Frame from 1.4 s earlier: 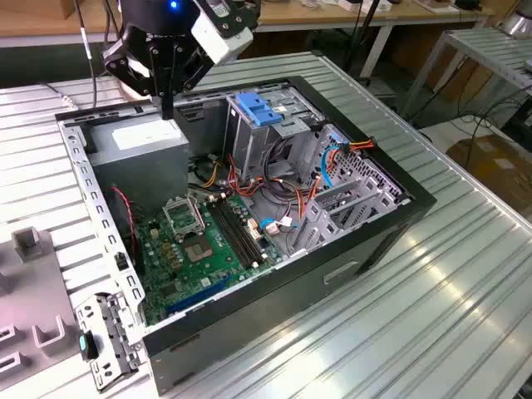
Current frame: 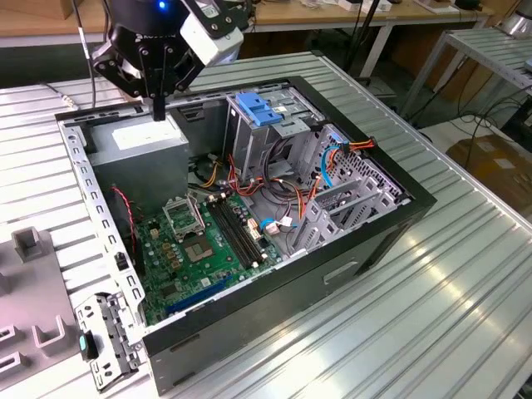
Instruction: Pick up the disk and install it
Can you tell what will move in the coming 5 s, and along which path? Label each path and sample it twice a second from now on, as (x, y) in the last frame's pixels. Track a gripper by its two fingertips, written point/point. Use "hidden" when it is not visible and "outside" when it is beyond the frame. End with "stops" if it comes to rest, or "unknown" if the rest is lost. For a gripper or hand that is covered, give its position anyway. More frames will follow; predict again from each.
gripper: (161, 119)/(160, 119) (159, 120)/(158, 120) (157, 120)/(157, 120) (155, 120)/(154, 120) (152, 121)/(152, 121) (149, 121)/(149, 122) (147, 122)/(147, 122) (145, 122)/(144, 123) (142, 123)/(141, 123) (135, 124)/(135, 125) (129, 126)/(129, 126)

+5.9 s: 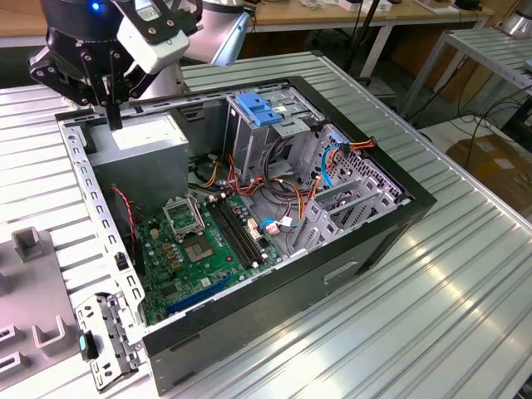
gripper: (118, 128)/(117, 128) (110, 130)/(109, 130) (100, 132)/(100, 132) (94, 133)/(94, 133) (86, 135)/(86, 135) (78, 136)/(77, 136) (63, 138)/(62, 138) (51, 139)/(50, 139) (31, 142)/(30, 142) (30, 142)/(29, 142) (26, 142)/(26, 142)

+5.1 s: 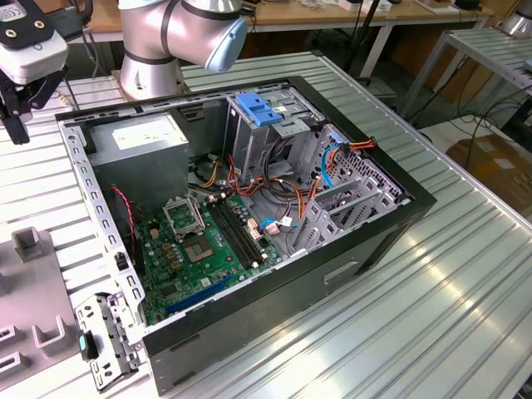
gripper: (25, 142)/(24, 142) (19, 141)/(18, 141) (9, 143)/(9, 143) outside outside outside outside outside stops

